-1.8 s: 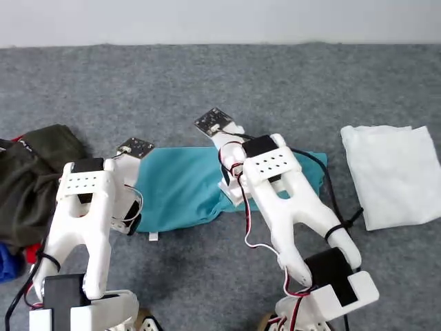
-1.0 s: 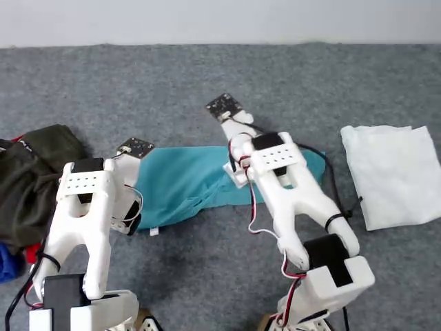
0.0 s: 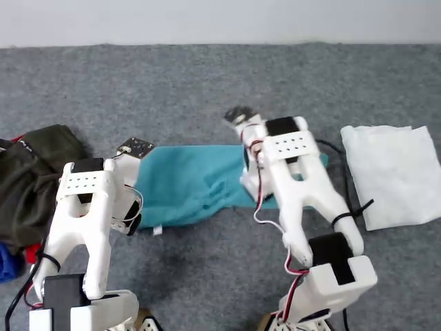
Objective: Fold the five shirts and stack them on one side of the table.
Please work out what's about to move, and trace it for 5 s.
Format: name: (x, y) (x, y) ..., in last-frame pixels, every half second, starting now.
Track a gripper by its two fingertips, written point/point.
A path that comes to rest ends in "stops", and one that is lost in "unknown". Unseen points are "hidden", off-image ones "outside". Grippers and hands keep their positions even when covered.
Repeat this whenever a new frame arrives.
teal shirt: (220, 183) (223, 194) stops
right gripper: (262, 194)/(266, 191) (251, 253)/(256, 250) (270, 256)/(284, 248) (291, 240)/(306, 234) (289, 243)/(305, 236) (284, 247)/(299, 240) (279, 259)/(295, 251) (275, 272)/(291, 265) (272, 284)/(287, 276) stops

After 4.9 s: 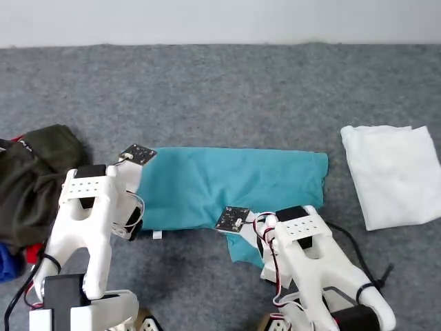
teal shirt: (225, 196) (225, 196) (225, 196) (225, 196) (225, 196) (224, 195) (224, 193) (223, 190) stops
right gripper: (271, 282)/(286, 274) (271, 282)/(285, 274) (272, 282)/(285, 275) (273, 281)/(284, 275) (276, 279)/(282, 275) (277, 262)/(281, 259) (276, 234)/(280, 231) (275, 207)/(279, 204) (276, 191)/(280, 188) (278, 183)/(282, 181) (279, 177)/(284, 175)

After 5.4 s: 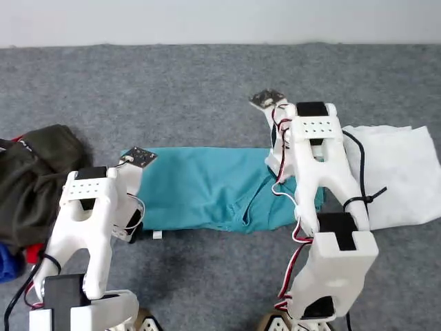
left gripper: (131, 243)/(116, 237) (131, 243)/(116, 237) (131, 243)/(116, 237) (131, 243)/(116, 237) (131, 243)/(116, 237) (131, 243)/(116, 237) (131, 243)/(116, 237) (131, 243)/(116, 237) (130, 241)/(115, 235) (126, 231)/(110, 226) (124, 221)/(107, 216)
right gripper: (279, 181)/(288, 178) (252, 217)/(261, 213) (236, 213)/(245, 209) (232, 209)/(241, 205) (233, 216)/(242, 212) (226, 215)/(235, 211) (223, 212)/(232, 207) (226, 219)/(234, 213) (229, 223)/(237, 218) (240, 214)/(248, 209) (250, 207)/(259, 203)

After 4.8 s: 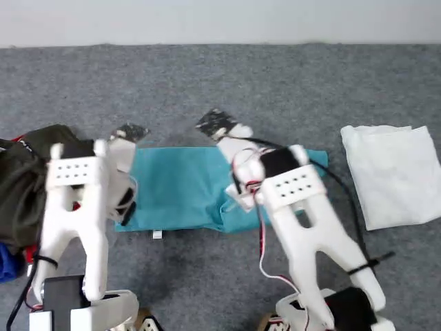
teal shirt: (220, 187) (220, 187) (220, 187) (218, 187) (206, 188) (201, 189) (218, 187) (235, 186) (250, 185) (253, 185) (256, 185)
left gripper: (123, 226)/(107, 221) (126, 213)/(108, 209) (128, 206)/(112, 202) (125, 207)/(115, 203) (110, 206)/(103, 204) (109, 205)/(105, 203) (167, 199)/(163, 196) (224, 193)/(220, 190) (273, 190)/(269, 187) (287, 200)/(283, 196) (295, 202)/(290, 198)
right gripper: (246, 208)/(254, 203) (256, 206)/(265, 202) (263, 205)/(271, 201) (266, 205)/(275, 201) (282, 206)/(291, 202) (298, 207)/(307, 204) (312, 209)/(321, 208) (325, 212)/(334, 212) (338, 215)/(347, 216) (348, 217)/(358, 219) (353, 218)/(362, 220)

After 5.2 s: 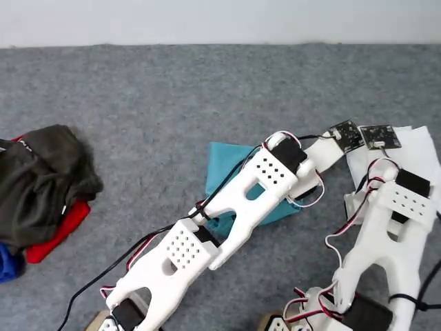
left gripper: (296, 201)/(291, 197) (293, 192)/(285, 186) (238, 142)/(224, 140) (217, 175)/(203, 166) (216, 179)/(203, 169) (216, 179)/(203, 169) (216, 179)/(203, 169) (201, 164)/(184, 158) (197, 158)/(176, 153) stops
right gripper: (353, 218)/(362, 220) (359, 214)/(369, 216) (326, 210)/(336, 210) (273, 172)/(283, 170) (266, 177)/(272, 174) (275, 203)/(280, 201) (305, 217)/(312, 215) (250, 218)/(258, 213) (227, 228)/(235, 222) (224, 235)/(233, 228) (223, 234)/(231, 228)

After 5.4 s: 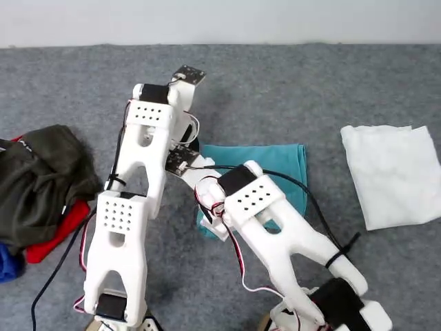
teal shirt: (253, 190) (253, 190) (253, 192) (252, 192) (252, 192) (252, 192) (253, 192) (256, 190) (272, 178) (313, 163) (338, 154)
left gripper: (196, 159)/(174, 154) (194, 158)/(172, 153) (182, 159)/(159, 153) (172, 159)/(148, 152) (172, 159)/(147, 152) (172, 167)/(148, 159) stops
right gripper: (222, 233)/(230, 227) (219, 223)/(227, 217) (222, 232)/(231, 226) (228, 240)/(236, 234) (257, 218)/(268, 214) (279, 187)/(294, 184) (278, 178)/(293, 177) (284, 173)/(294, 172) (302, 155)/(307, 155) (346, 145)/(351, 146) (373, 139)/(378, 141)

